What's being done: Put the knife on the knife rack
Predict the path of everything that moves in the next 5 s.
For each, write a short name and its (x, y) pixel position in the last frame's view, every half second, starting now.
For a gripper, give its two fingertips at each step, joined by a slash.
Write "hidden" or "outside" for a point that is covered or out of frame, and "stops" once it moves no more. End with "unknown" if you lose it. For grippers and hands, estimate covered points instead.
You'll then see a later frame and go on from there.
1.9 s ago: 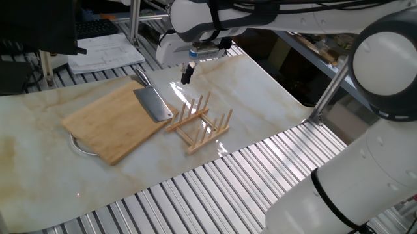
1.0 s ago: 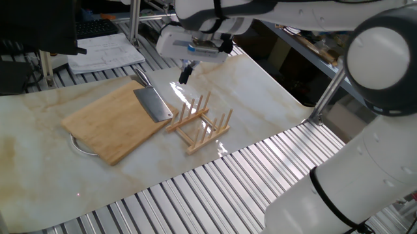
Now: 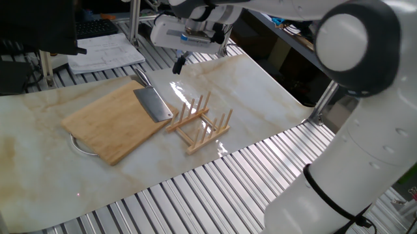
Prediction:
gripper: (176, 73)/(176, 73) (176, 70)/(176, 70) (176, 70)/(176, 70) (176, 70)/(176, 70) (176, 70)/(176, 70) (173, 73)/(173, 73) (170, 77)/(170, 77) (170, 79)/(170, 79) (167, 75)/(167, 75) stops

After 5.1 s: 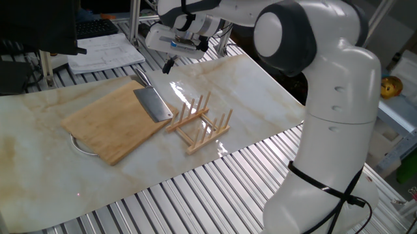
gripper: (165, 73)/(165, 73) (163, 73)/(163, 73) (162, 72)/(162, 72) (162, 72)/(162, 72) (162, 73)/(162, 73) (162, 73)/(162, 73) (162, 73)/(162, 73) (160, 75)/(160, 75) (159, 75)/(159, 75) (159, 75)/(159, 75) (166, 77)/(152, 73)

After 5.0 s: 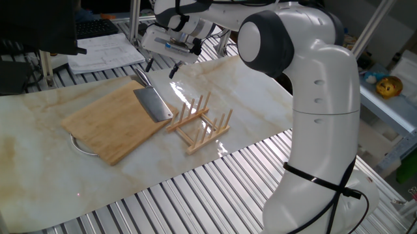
gripper: (166, 77)/(152, 73) (166, 81)/(146, 76) (165, 84)/(145, 79) (162, 83)/(142, 78) (161, 84)/(142, 80) (159, 86)/(141, 81) (157, 88)/(138, 83) (155, 89)/(136, 84) (153, 90)/(134, 84) stops

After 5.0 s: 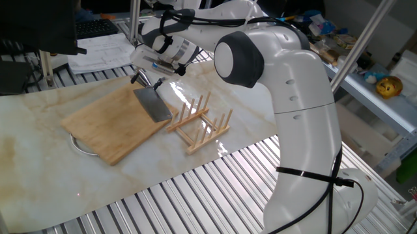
steel cleaver knife: (152, 100) (145, 99) stops
gripper: (152, 90)/(133, 84) (152, 90)/(133, 84) (152, 90)/(133, 84) (145, 88)/(140, 86) (145, 84)/(141, 82) (148, 78)/(144, 77) (149, 77)/(146, 77) (152, 79)/(150, 78) stops

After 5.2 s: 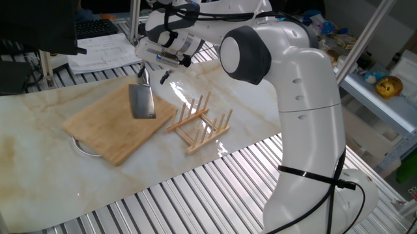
steel cleaver knife: (143, 97) (143, 97) (143, 97) (143, 97) (143, 97) (143, 97) (142, 97) (141, 97) (140, 96) (137, 96) (134, 96)
gripper: (158, 83)/(142, 78) (158, 87)/(138, 81) (156, 87)/(137, 80) (152, 88)/(134, 81) (150, 87)/(131, 80) (149, 86)/(130, 79) stops

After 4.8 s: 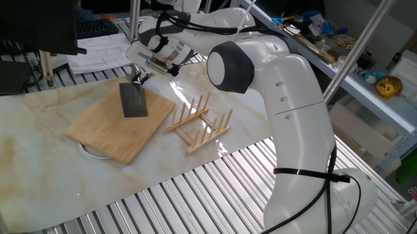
steel cleaver knife: (134, 96) (134, 96) (134, 95) (134, 92) (136, 91) (137, 91) (141, 89) (146, 88) (152, 87) (158, 88) (166, 90)
gripper: (146, 86)/(127, 78) (140, 85)/(133, 82) (139, 84)/(135, 82) (140, 79)/(136, 78) (143, 76)/(138, 74) (144, 76)/(139, 75) (146, 75)/(142, 74) (151, 75)/(146, 74) (157, 72)/(151, 71) (162, 71)/(157, 70) (169, 72)/(164, 71)

